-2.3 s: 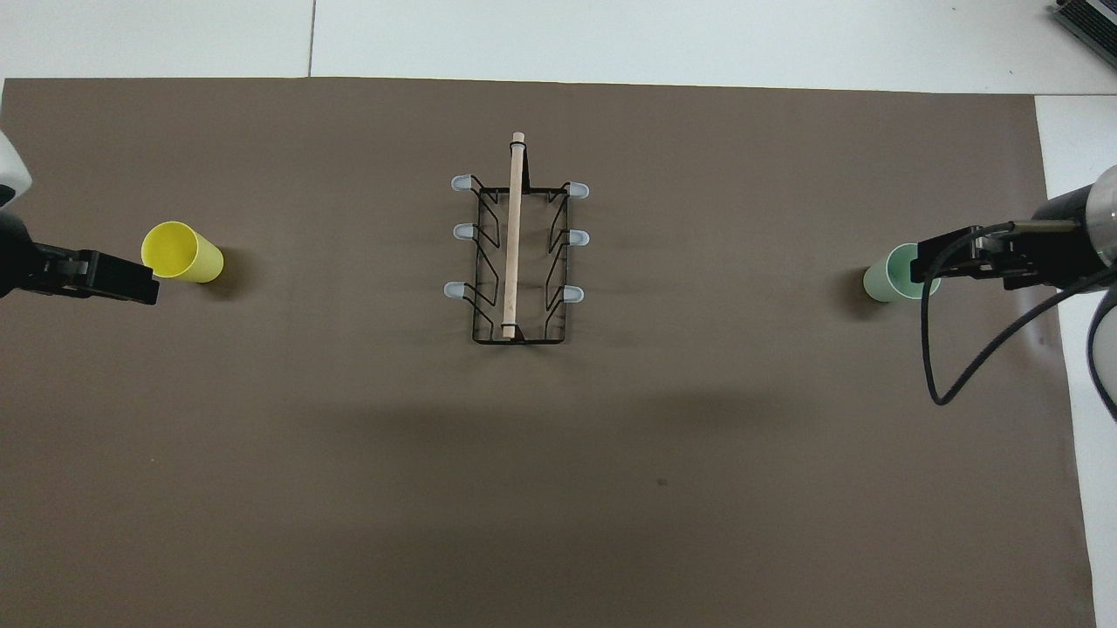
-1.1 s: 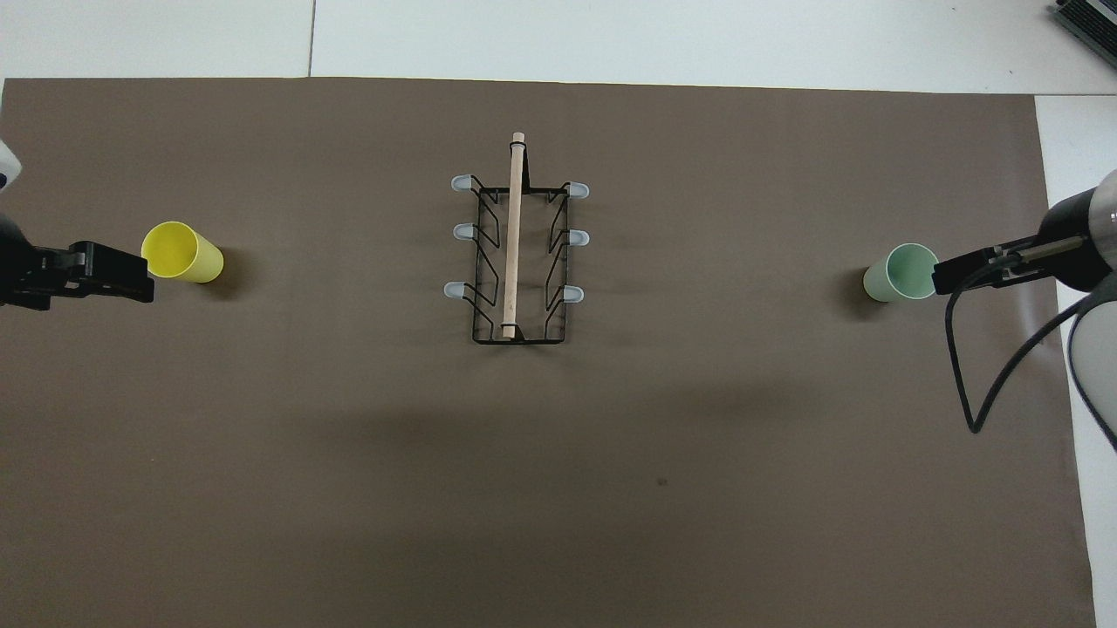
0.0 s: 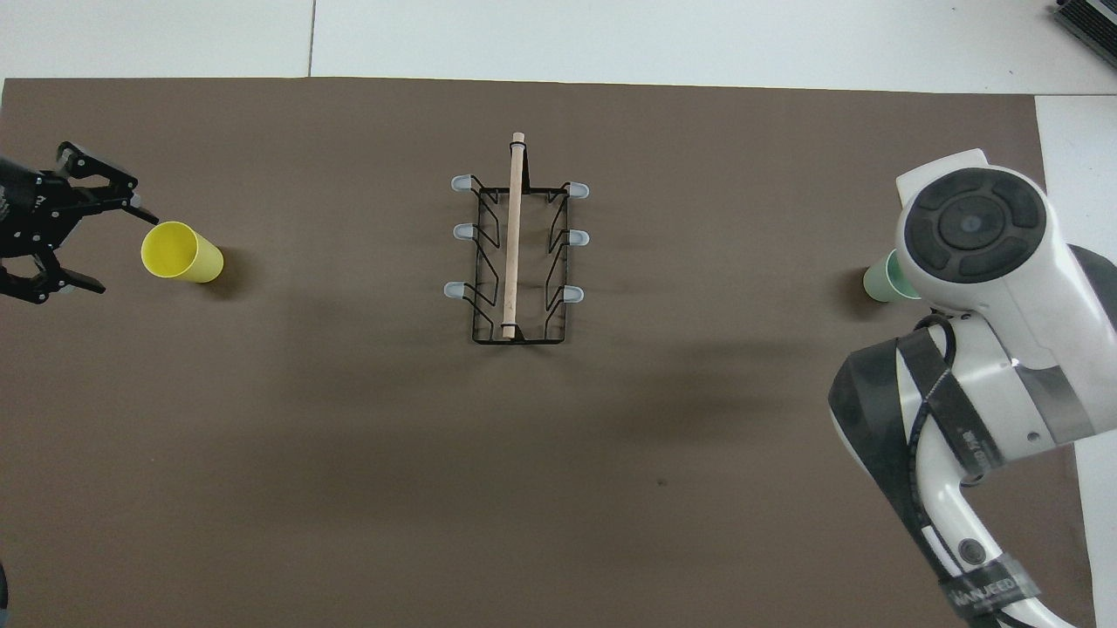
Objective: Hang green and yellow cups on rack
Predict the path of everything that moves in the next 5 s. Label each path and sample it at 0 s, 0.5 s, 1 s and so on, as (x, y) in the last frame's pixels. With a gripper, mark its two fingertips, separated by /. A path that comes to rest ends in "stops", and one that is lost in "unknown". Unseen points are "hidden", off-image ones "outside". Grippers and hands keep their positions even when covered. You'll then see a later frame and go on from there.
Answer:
yellow cup: (182, 253) (182, 253) (182, 253) (182, 253) (182, 253) (182, 253) (186, 249) (175, 230) (175, 194) (243, 201) (341, 218)
green cup: (901, 274) (901, 274) (901, 274) (901, 274) (901, 274) (901, 274) (916, 280) (926, 282) (927, 279) (923, 284) hidden
robot's left gripper: (148, 221)/(99, 285) (162, 181)/(149, 246) (144, 176)/(144, 237) (135, 196)/(138, 251) (134, 219)/(136, 277) (170, 230)/(180, 287) (192, 230)/(212, 282) (195, 219)/(211, 256) (179, 165)/(191, 213) (261, 174)/(245, 224) (347, 189)/(318, 233)
robot's right gripper: (998, 247)/(951, 320) (963, 229)/(969, 307) (898, 229)/(919, 295) (846, 259)/(861, 319) (856, 261)/(875, 318) (874, 257)/(899, 310) (896, 254)/(924, 305) (904, 260)/(923, 295) (902, 252)/(919, 288) (898, 259)/(901, 300) (860, 255)/(846, 298)

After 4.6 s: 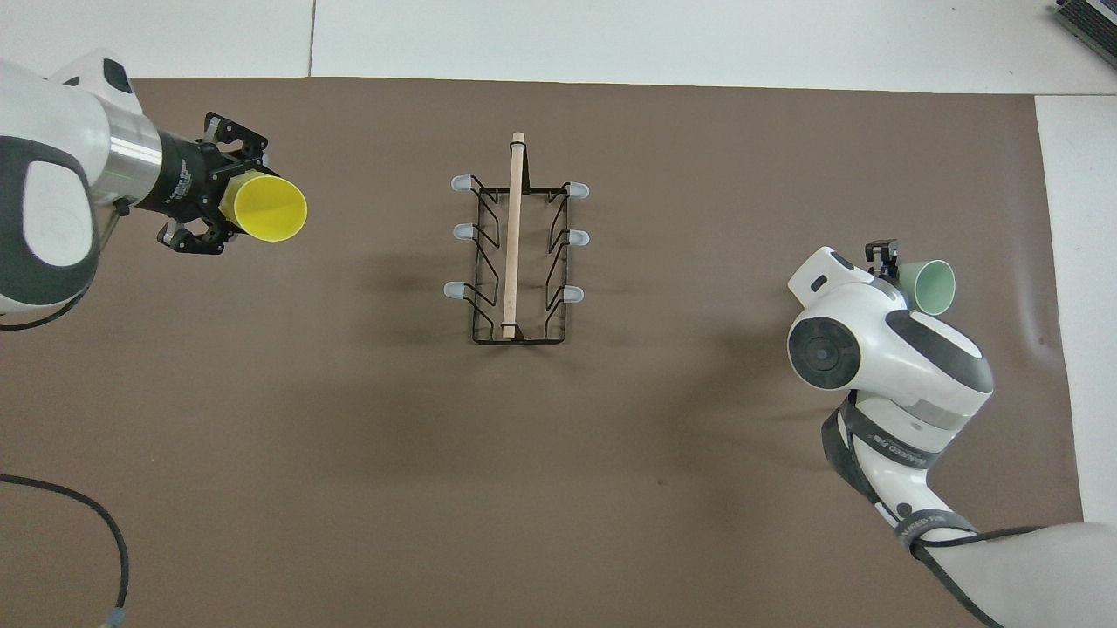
yellow cup: (264, 206) (360, 223) (386, 257) (400, 265) (408, 265) (429, 273) (454, 292) hidden (461, 297) stops
green cup: (922, 286) hidden (761, 260) (774, 250) (831, 251) (845, 242) (786, 251) (664, 258) (614, 274) (580, 283) (568, 297)
robot's left gripper: (278, 181)/(257, 229) (357, 190)/(328, 233) (409, 240)/(372, 277) (424, 249)/(386, 284) (424, 242)/(386, 278) (448, 251)/(408, 287) (472, 246)/(419, 295) (458, 234)/(400, 283) (377, 212)/(307, 250) (278, 204)/(199, 232) (185, 213)/(102, 231)
robot's right gripper: (894, 259)/(894, 301) (838, 251)/(821, 294) (768, 238)/(740, 281) (760, 223)/(734, 267) (814, 233)/(797, 283) (819, 209)/(800, 261) (771, 212)/(748, 263) (656, 219)/(625, 264) (614, 236)/(582, 278) (567, 252)/(538, 292) (562, 267)/(535, 305)

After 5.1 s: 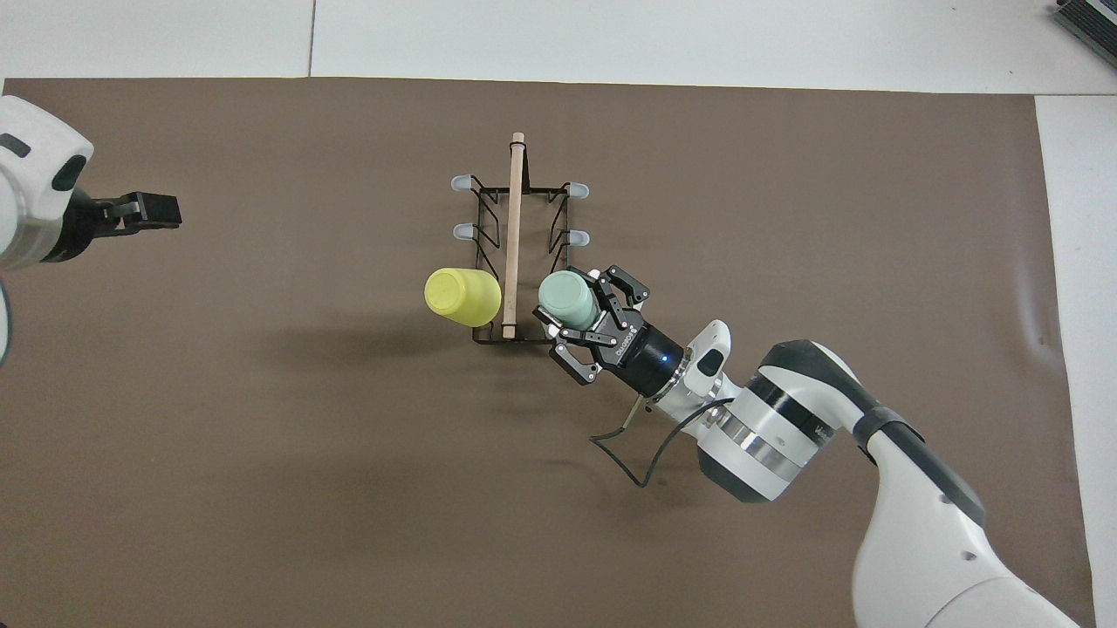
robot's left gripper: (170, 219)/(87, 235) (70, 236)/outside (62, 263)/outside (87, 266)/outside (119, 283)/(24, 280) (125, 298)/(31, 294) stops
robot's right gripper: (562, 270)/(535, 307) (570, 268)/(536, 316) (582, 264)/(542, 316) (608, 229)/(559, 284) (656, 193)/(612, 260) (750, 168)/(716, 246) (866, 192)/(844, 273) (951, 239)/(917, 310) (975, 316)/(911, 347) (925, 365)/(839, 359) (948, 374)/(862, 348)

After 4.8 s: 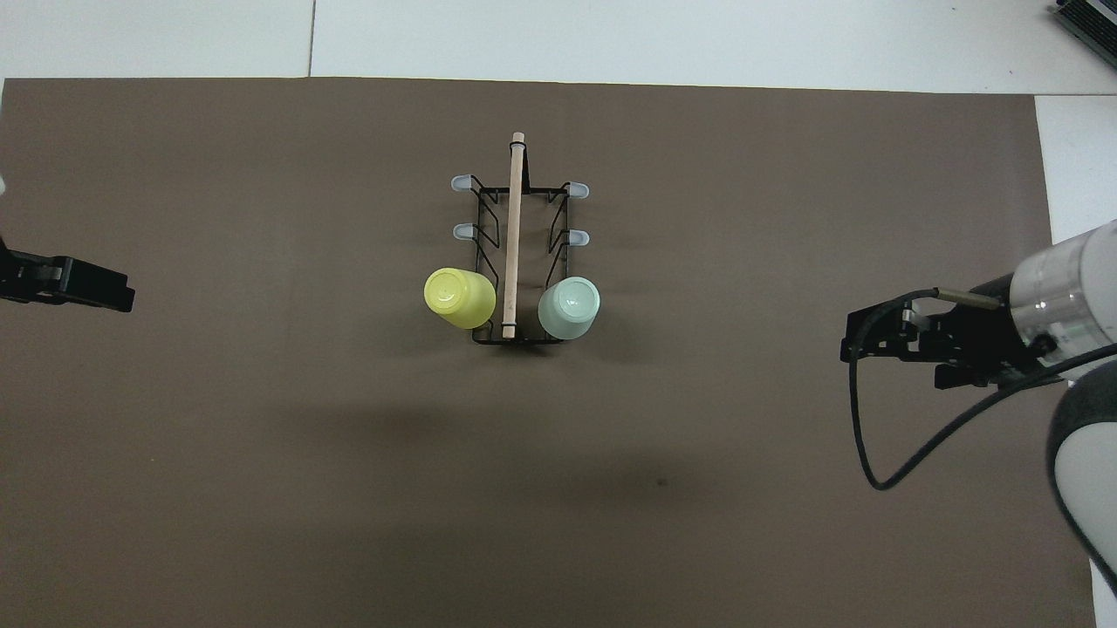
robot's right gripper: (937, 375)/(850, 351) (957, 355)/(871, 330) (990, 307)/(907, 292) (975, 303)/(890, 292) (962, 304)/(877, 292) (968, 300)/(882, 288) (969, 300)/(883, 287) (972, 300)/(886, 286) (1013, 297)/(924, 280) (1035, 290)/(942, 279) (1046, 282)/(951, 283)

